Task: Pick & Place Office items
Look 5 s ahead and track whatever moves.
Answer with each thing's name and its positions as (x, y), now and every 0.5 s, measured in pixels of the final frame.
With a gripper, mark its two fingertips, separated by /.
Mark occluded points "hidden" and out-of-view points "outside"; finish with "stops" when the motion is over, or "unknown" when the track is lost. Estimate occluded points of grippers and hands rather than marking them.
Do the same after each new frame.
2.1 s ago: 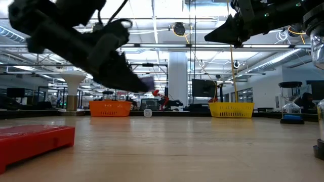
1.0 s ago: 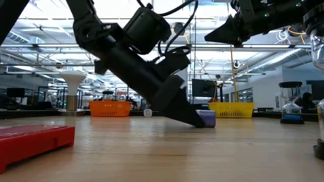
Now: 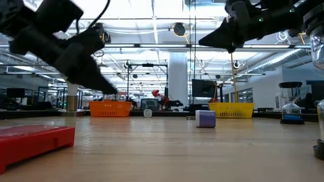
small purple and white block: (205, 119) (205, 119) (205, 119) (205, 119) (205, 117) (207, 112) hidden hidden hidden hidden hidden
robot's left gripper: (117, 93)/(116, 92) (107, 89)/(107, 89) stops
robot's right gripper: (199, 41)/(199, 41) (198, 74)/(198, 74) (209, 77)/(211, 83) (206, 101)/(209, 105) (202, 122)/(202, 121) (222, 87)/(222, 90) outside outside outside outside outside

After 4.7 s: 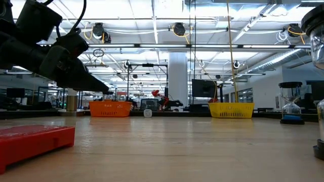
robot's left gripper: (108, 88)/(107, 88) (108, 88)/(107, 88) (108, 88)/(107, 88) (108, 88)/(107, 88) (111, 82)/(111, 81) (114, 78)/(113, 77) (113, 81)/(113, 80) (112, 84)/(111, 83) stops
robot's right gripper: outside outside outside outside outside (260, 55)/(260, 55) (263, 59)/(263, 59) (292, 64)/(296, 63) (306, 80)/(314, 75) (291, 82)/(300, 79) (287, 98)/(294, 94)

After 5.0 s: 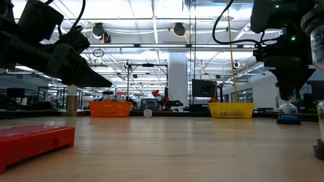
hourglass with blue sand: (288, 103) (239, 92) (196, 88) (160, 96) (132, 102) (129, 102) (127, 102) (124, 104) (120, 108) (117, 112) (117, 112)
robot's left gripper: (111, 84)/(111, 84) (108, 88)/(108, 88) (103, 86)/(103, 86) (102, 89)/(102, 89) (102, 89)/(102, 89) (103, 90)/(103, 90) (106, 64)/(106, 63) (121, 73)/(120, 70) (129, 89)/(127, 90) (128, 93)/(128, 94) (119, 97)/(129, 96)
robot's right gripper: (287, 98)/(294, 94) (273, 92)/(279, 91) (177, 81)/(182, 84) (136, 90)/(141, 92) (128, 95)/(133, 97) (137, 66)/(141, 69) (174, 71)/(175, 71) (185, 61)/(185, 61) stops

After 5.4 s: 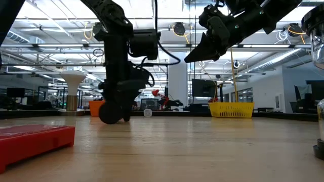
hourglass with blue sand: (112, 112) (96, 112) (100, 112) (98, 112) (99, 112) (91, 112) (86, 108) (93, 98) (104, 95) (115, 99) (121, 102)
robot's left gripper: (114, 118)/(123, 122) (120, 103)/(120, 104) (106, 80)/(106, 80) (91, 100)/(106, 97) (98, 113)/(112, 110) (92, 123)/(104, 120) (90, 120)/(96, 119) (104, 98)/(105, 99) (123, 82)/(124, 91) (129, 81)/(132, 93) (131, 83)/(134, 99)

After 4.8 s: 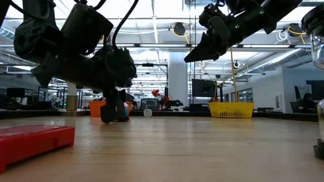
hourglass with blue sand: (121, 102) (121, 102) (121, 102) (121, 102) (121, 102) (119, 98) (112, 84) (107, 82) (108, 92) (107, 97) (107, 101)
robot's left gripper: (131, 85)/(133, 98) (132, 70)/(136, 88) (124, 50)/(130, 54) (116, 76)/(122, 73) (119, 86)/(126, 84) (124, 95)/(129, 96) (109, 70)/(116, 71) (106, 78)/(113, 79) (109, 85)/(116, 87) (105, 90)/(113, 92) (107, 95)/(115, 97)

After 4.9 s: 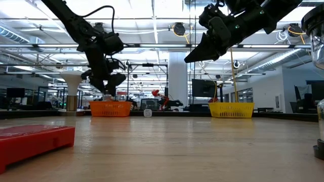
robot's left gripper: (107, 95)/(115, 97) (107, 95)/(115, 97) (107, 91)/(115, 94) (103, 74)/(110, 76) (115, 70)/(115, 70) (96, 78)/(96, 78) (117, 59)/(117, 59) (118, 74)/(118, 74) stops
robot's right gripper: (185, 60)/(185, 60) (185, 60)/(185, 60) (185, 60)/(185, 60) (185, 61)/(185, 61) (184, 63)/(184, 63) (201, 64)/(201, 64) (291, 91)/(291, 91) outside outside outside outside

